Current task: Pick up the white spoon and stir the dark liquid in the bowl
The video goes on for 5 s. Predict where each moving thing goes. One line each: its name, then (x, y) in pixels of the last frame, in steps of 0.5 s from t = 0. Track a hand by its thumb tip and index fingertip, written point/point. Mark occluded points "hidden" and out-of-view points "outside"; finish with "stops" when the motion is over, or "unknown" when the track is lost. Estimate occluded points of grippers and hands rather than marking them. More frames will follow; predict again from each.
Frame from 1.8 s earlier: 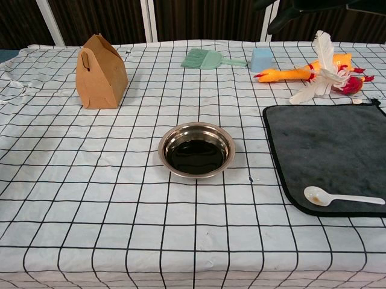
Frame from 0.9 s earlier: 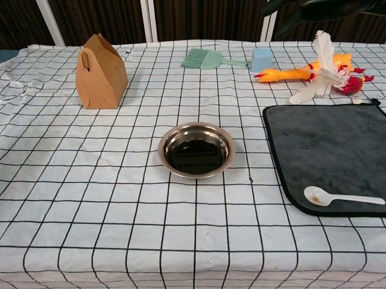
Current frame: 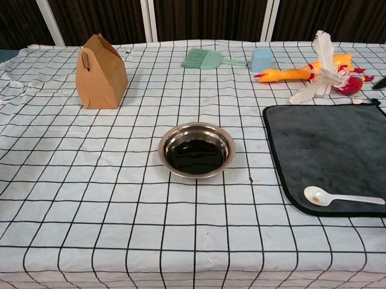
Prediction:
white plastic spoon: (338, 197) (338, 197) (338, 197) (338, 197) (338, 197) (338, 197) (338, 197) (338, 197) (338, 197) (336, 192) (333, 188)
silver robot hand with black fingers: (385, 105)/(373, 88) outside outside (380, 204)/(369, 180) (376, 206)/(371, 188) (373, 206)/(371, 191) (371, 205)/(371, 193) (369, 205)/(369, 194) (368, 205)/(369, 194) (367, 201)/(367, 193) (365, 197)/(365, 188)

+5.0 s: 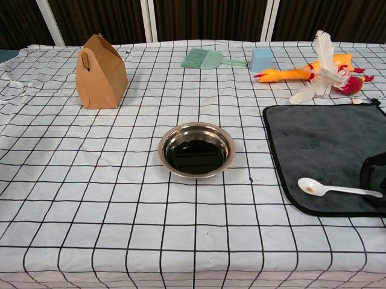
white plastic spoon: (333, 188) (344, 149) (318, 87) (290, 39) (250, 64) (224, 93) (214, 112) (212, 126) (209, 137) (206, 141) (207, 136)
silver robot hand with black fingers: (365, 197)/(365, 188) (381, 153)/(380, 143) (352, 79)/(350, 67) (320, 20)/(317, 8) (279, 43)/(275, 35) (251, 74)/(246, 66) (240, 94)/(236, 86) (237, 109)/(234, 101) (235, 120)/(231, 112) (231, 124)/(228, 117) (232, 120)/(229, 113)

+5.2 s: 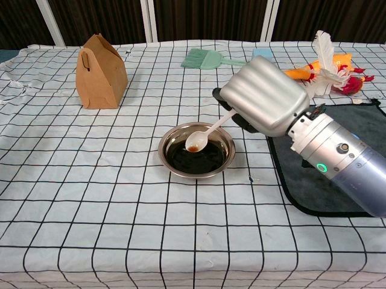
white plastic spoon: (207, 132) (222, 135) (226, 141) (220, 150) (201, 154) (192, 152) (186, 153) (192, 145) (203, 146) (209, 154) (207, 160)
silver robot hand with black fingers: (233, 117)/(230, 110) (248, 119)/(245, 112) (253, 125)/(249, 118) (248, 131)/(244, 124) (229, 134)/(224, 128) (216, 135)/(212, 128) (208, 139)/(204, 132) (212, 130)/(207, 123) (224, 131)/(219, 124) (231, 138)/(226, 132) (230, 145)/(225, 138)

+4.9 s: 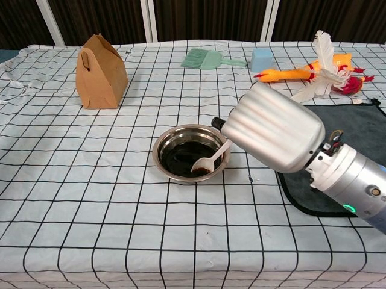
white plastic spoon: (210, 160) (195, 160) (185, 153) (188, 146) (194, 142) (206, 152) (202, 161) (188, 153) (188, 145) (198, 143) (202, 147)
silver robot hand with black fingers: (233, 145)/(228, 138) (218, 143)/(213, 137) (205, 138)/(200, 132) (208, 132)/(203, 125) (214, 129)/(209, 122) (227, 137)/(223, 130) (225, 146)/(221, 140) (211, 139)/(207, 132) (210, 130)/(205, 123) (221, 128)/(216, 121) (232, 131)/(226, 122)

